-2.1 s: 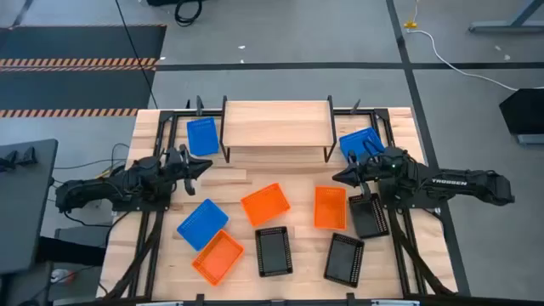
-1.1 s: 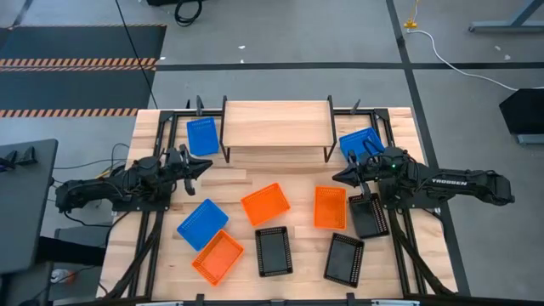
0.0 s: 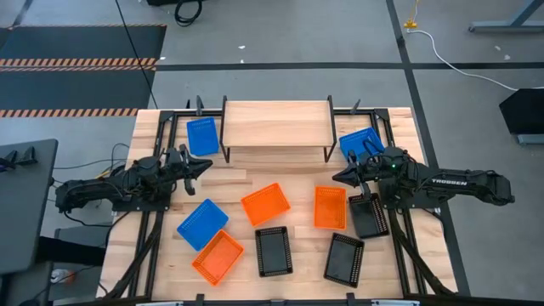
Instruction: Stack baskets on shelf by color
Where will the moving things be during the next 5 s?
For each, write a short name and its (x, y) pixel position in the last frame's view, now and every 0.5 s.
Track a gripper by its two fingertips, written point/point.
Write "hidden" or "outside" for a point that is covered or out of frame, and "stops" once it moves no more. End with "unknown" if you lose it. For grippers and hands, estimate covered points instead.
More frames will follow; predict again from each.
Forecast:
robot's left gripper: (213, 162)/(213, 163) (202, 153)/(202, 154) (225, 126)/(226, 128) (225, 117)/(225, 118) (225, 120)/(225, 122) (225, 117)/(225, 119) (222, 110)/(223, 111) (221, 109)/(223, 112) (220, 109)/(224, 114) (220, 113)/(224, 117) (220, 115)/(223, 119)
robot's right gripper: (331, 178)/(331, 177) (331, 178)/(331, 177) (332, 171)/(332, 171) (335, 132)/(335, 132) (336, 99)/(336, 99) (356, 55)/(356, 55) (343, 56)/(343, 55) (350, 111)/(356, 108) (360, 148)/(370, 143) (364, 166)/(371, 158) (352, 154)/(362, 148)

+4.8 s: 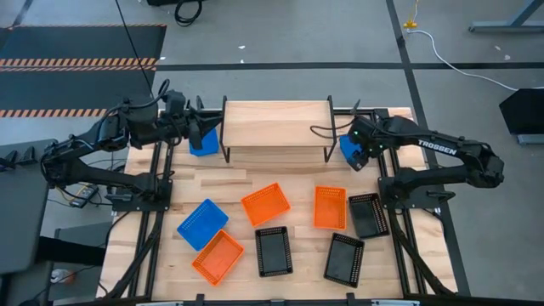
blue plastic basket: (361, 145) (361, 145) (361, 145) (361, 144) (361, 132) (359, 103) (342, 104) (321, 112) (317, 117) stops
robot's left gripper: (220, 115)/(223, 119) (220, 116)/(223, 119) (222, 121)/(224, 125) (222, 123)/(225, 126) (222, 123)/(225, 126) (222, 123)/(225, 126) (222, 122)/(225, 126) (222, 122)/(225, 126) (222, 122)/(225, 126) (222, 124)/(225, 127) (223, 128)/(225, 131)
robot's right gripper: (357, 159)/(365, 152) (352, 158)/(362, 155) (344, 159)/(354, 156) (346, 163)/(350, 161) (360, 156)/(361, 156) (360, 124)/(360, 123) (325, 118)/(325, 118) (327, 133)/(327, 132) (324, 135)/(324, 133) (325, 134)/(326, 130) (325, 138)/(327, 134)

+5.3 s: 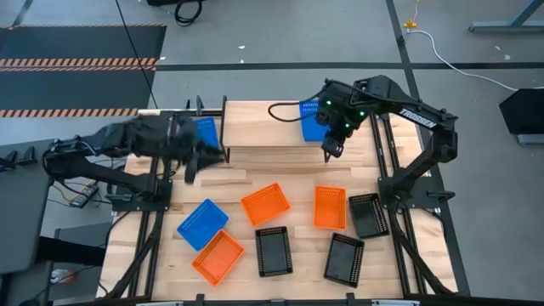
orange plastic basket: (265, 204) (265, 204) (265, 204) (265, 204) (265, 204) (270, 198) (276, 164) (278, 131) (278, 118) (282, 116) (283, 116)
robot's left gripper: (226, 156)/(226, 162) (242, 185)/(239, 194) (250, 192)/(242, 205) (257, 209)/(246, 219) (254, 210)/(244, 218) (254, 212)/(254, 212) (266, 187)/(265, 187) (277, 147)/(277, 148) (276, 136)/(276, 137) (283, 137)/(283, 138) (285, 132)/(286, 135)
robot's right gripper: (326, 147)/(327, 143) (334, 159)/(339, 153) (333, 178)/(342, 169) (339, 191)/(346, 180) (340, 192)/(347, 180) (340, 192)/(347, 180) (340, 192)/(346, 179) (339, 190)/(346, 178) (338, 191)/(346, 180) (342, 199)/(350, 190) (344, 199)/(351, 190)

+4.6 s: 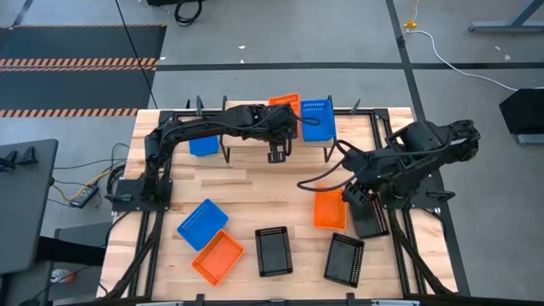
blue plastic basket: (317, 120) (317, 120) (317, 120) (317, 120) (317, 120) (317, 120) (317, 120) (317, 122) (317, 127) stops
robot's left gripper: (285, 136)/(285, 136) (286, 131)/(287, 135) (282, 129)/(283, 137) (280, 133)/(281, 141) (276, 124)/(279, 132) (268, 123)/(270, 131) (269, 127)/(271, 135) (269, 127)/(271, 135) (269, 128)/(271, 135) (269, 132)/(271, 140) (267, 136)/(269, 144)
robot's right gripper: (344, 201)/(351, 192) (344, 199)/(351, 190) (344, 199)/(351, 190) (342, 194)/(349, 184) (329, 145)/(338, 134) (313, 149)/(319, 139) (308, 145)/(314, 136) (309, 140)/(315, 132) (311, 135)/(317, 127) (312, 142)/(317, 133) (313, 146)/(316, 137)

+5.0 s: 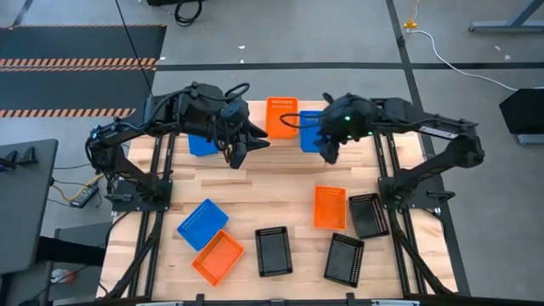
blue plastic basket: (317, 131) (317, 131) (317, 127) (316, 122) stops
robot's left gripper: (267, 136)/(269, 144) (268, 134)/(270, 142) (269, 133)/(271, 141) (269, 133)/(271, 141) (266, 135)/(268, 142) (221, 127)/(226, 136) (246, 169)/(247, 180) (277, 235)/(278, 248) (279, 271)/(280, 283) (277, 272)/(278, 283) (281, 262)/(281, 266)
robot's right gripper: (313, 146)/(316, 137) (316, 170)/(318, 163) (316, 158)/(318, 153) (316, 144)/(318, 140) (315, 145)/(317, 141) (319, 132)/(321, 128) (329, 150)/(332, 143) (339, 170)/(342, 159) (344, 174)/(346, 163) (346, 176)/(348, 165) (348, 176)/(350, 165)

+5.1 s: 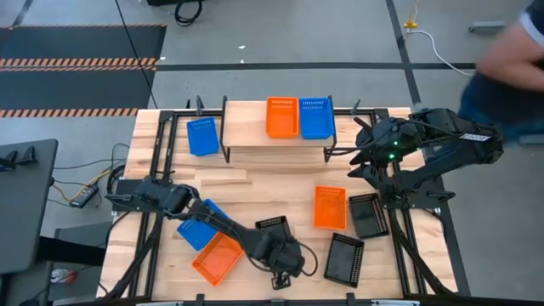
black plastic basket: (275, 241) (274, 227) (269, 187) (246, 133) (246, 117) stops
robot's left gripper: (282, 262)/(282, 263) (280, 243)/(280, 244) (273, 205)/(274, 205) (249, 154)/(249, 154) (247, 128)/(247, 128) (247, 132)/(247, 133) (243, 131)/(243, 135) (238, 130)/(239, 136) (263, 154)/(264, 160) (290, 178)/(291, 186) (287, 187)/(288, 195)
robot's right gripper: (348, 176)/(350, 165) (349, 174)/(351, 163) (345, 167)/(349, 156) (343, 158)/(349, 148) (340, 155)/(347, 147) (340, 155)/(347, 147) (340, 156)/(347, 147) (342, 161)/(347, 152) (340, 197)/(342, 185) (330, 224)/(330, 211) (326, 235)/(326, 223)

